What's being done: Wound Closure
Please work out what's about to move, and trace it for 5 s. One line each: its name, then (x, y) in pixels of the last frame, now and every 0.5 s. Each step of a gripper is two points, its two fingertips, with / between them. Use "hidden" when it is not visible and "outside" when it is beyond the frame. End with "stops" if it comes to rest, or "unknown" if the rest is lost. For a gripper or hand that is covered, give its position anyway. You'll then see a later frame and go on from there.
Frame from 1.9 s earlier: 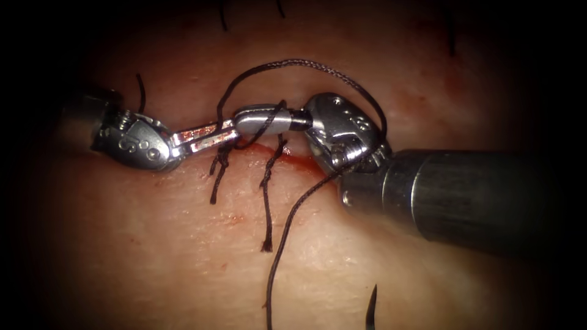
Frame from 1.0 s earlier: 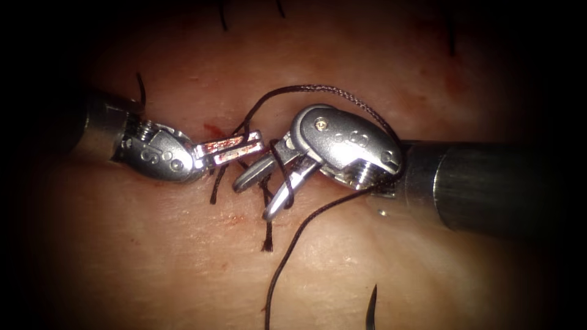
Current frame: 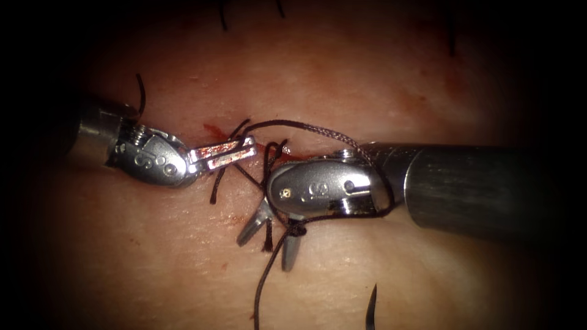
long black suture thread: (299, 198) (308, 200) (304, 217) (306, 244) (301, 258) (292, 261) (275, 260) (258, 262) (256, 261) (267, 259) (306, 247)
short frayed suture tail: (268, 225) (261, 198) (271, 168) (283, 152) (294, 146) (304, 145) (312, 131) (300, 122) (300, 122) (309, 124) (303, 105)
left gripper: (252, 139)/(255, 151) (255, 156)/(257, 167) (239, 210)/(242, 222) (229, 275)/(232, 288) (213, 311)/(217, 320) (193, 326)/(196, 329) outside (150, 320)/(154, 329) (147, 325)/(151, 329) outside outside
right gripper: (239, 244)/(286, 270) (245, 212)/(259, 222) (260, 174)/(266, 180) (272, 153)/(277, 160) (283, 146)/(288, 153) (295, 144)/(300, 152) (301, 126)/(305, 136) (288, 116)/(293, 125) (288, 116)/(292, 126) (296, 117)/(300, 126) (340, 56)/(341, 100)

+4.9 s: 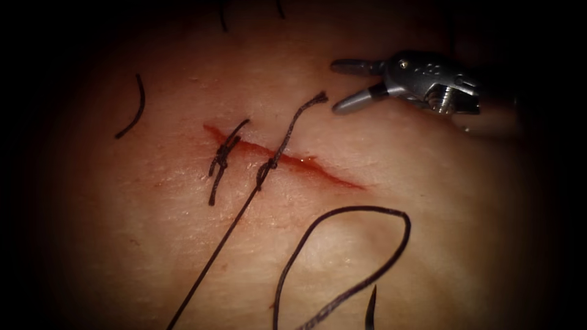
long black suture thread: (296, 248) (345, 244) (358, 232) (356, 206) (351, 209) (348, 229) (346, 229) (343, 229) (345, 230) (352, 231) (356, 235)
short frayed suture tail: (306, 107) (289, 95) (294, 99) (298, 97) (300, 96) (300, 96) (299, 96) (298, 96) (296, 95) (292, 95) (279, 96)
left gripper: outside (226, 299)/(230, 316) (264, 253)/(268, 272) (273, 133)/(275, 150) (276, 101)/(276, 115) (282, 130)/(280, 144) (279, 148)/(277, 160) (275, 167)/(273, 177) (277, 177)/(275, 187) (285, 176)/(283, 188) (289, 181)/(287, 192)
right gripper: (331, 66)/(334, 111) (377, 17)/(369, 59) (224, 70)/(216, 122) (208, 157)/(207, 179) (211, 202)/(214, 211) (230, 189)/(229, 200) (241, 160)/(232, 185) (253, 132)/(234, 169) (270, 114)/(243, 153) (297, 111)/(261, 136) (285, 91)/(249, 108)

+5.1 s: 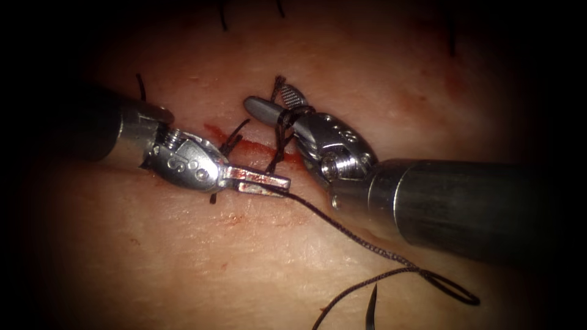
long black suture thread: (357, 237) (355, 237) (330, 222) (311, 198) (309, 191) (309, 190) (307, 183) (303, 172) (299, 162) (289, 159) (304, 159)
short frayed suture tail: (276, 96) (262, 104) (259, 115) (261, 140) (258, 155) (269, 171) (270, 183) (263, 192) (257, 202) (220, 206) (216, 209)
left gripper: (290, 182)/(287, 193) (288, 183)/(285, 195) (260, 155)/(257, 166) (252, 77)/(249, 87) (290, 67)/(286, 77) (286, 64)/(282, 74) (283, 51)/(280, 60) (281, 30)/(278, 39) (279, 9)/(276, 17) (289, 0)/(286, 4) (292, 0)/(289, 2)
right gripper: (281, 86)/(245, 102) (250, 114)/(246, 118) (247, 128)/(243, 134) (250, 152)/(247, 158) (247, 165)/(243, 171) (260, 175)/(257, 182) (264, 185)/(262, 193) (261, 194)/(260, 204) (258, 204)/(259, 215) (224, 204)/(222, 215) (218, 207)/(216, 217)

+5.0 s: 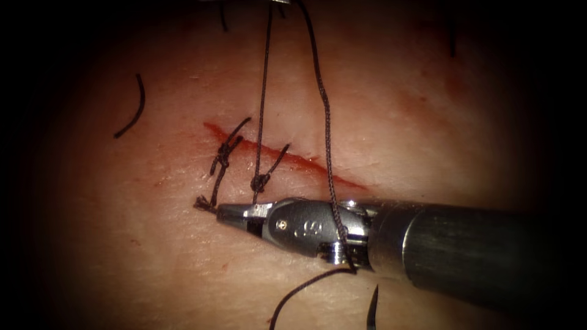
long black suture thread: (304, 159) (366, 148) (366, 151) (338, 156) (320, 156) (310, 156) (308, 154) (317, 151) (289, 152) (223, 154) (195, 176)
short frayed suture tail: (216, 209) (200, 132) (206, 166) (222, 192) (223, 177) (206, 162) (214, 176) (226, 196) stops
right gripper: (218, 207)/(216, 217) (264, 199)/(255, 258) (296, 145)/(281, 201) (284, 78)/(254, 117) (255, 91)/(227, 129) (232, 97)/(205, 135) (227, 89)/(199, 126) (228, 116)/(221, 131) (294, 117)/(276, 163) (345, 136)/(330, 184) (354, 148)/(339, 195)

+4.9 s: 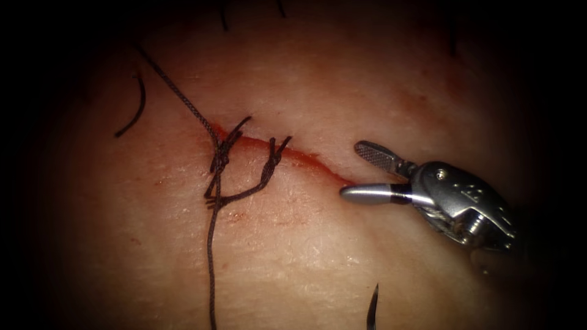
long black suture thread: (200, 174) (174, 185) (187, 173) (194, 168) stops
short frayed suture tail: (229, 200) (229, 200) (229, 200) (229, 200) (229, 200) (229, 200) (230, 192) (229, 177) (240, 161) stops
left gripper: outside outside outside (96, 70)/(111, 149) (172, 118)/(186, 207) (203, 146)/(217, 233) (227, 175)/(230, 203) (228, 170)/(229, 183) (241, 153)/(243, 166) (248, 151)/(249, 163) (249, 153)/(250, 165)
right gripper: (355, 146)/(340, 192) (350, 158)/(335, 205) (348, 163)/(334, 211) (350, 164)/(336, 212) (342, 158)/(326, 209) (337, 155)/(320, 206) (332, 154)/(315, 205) (311, 157)/(292, 211) (269, 138)/(254, 195) (234, 123)/(222, 176) (214, 139)/(211, 161)

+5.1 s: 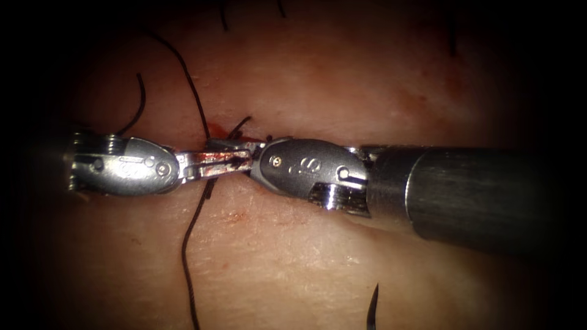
long black suture thread: (194, 168) (194, 168) (194, 168) (194, 168) (139, 205) (169, 179) stops
short frayed suture tail: (241, 160) (156, 145) (96, 111) (115, 119) (93, 129) (85, 137) stops
left gripper: (249, 153)/(250, 165) (153, 138)/(155, 152) (94, 106)/(97, 116) (119, 116)/(121, 126) (88, 126)/(80, 152) (72, 124)/(71, 176) (111, 153)/(120, 230) (211, 216)/(214, 300) (287, 242)/(273, 310) (363, 267)/(333, 320) (383, 296)/(352, 329)
right gripper: (210, 143)/(209, 158) (253, 125)/(234, 182) (331, 124)/(308, 181) (332, 130)/(310, 186) (333, 131)/(311, 187) (334, 131)/(311, 187) (340, 131)/(317, 187) (374, 123)/(350, 181) (390, 126)/(367, 182) (406, 128)/(383, 183) (411, 131)/(388, 185)

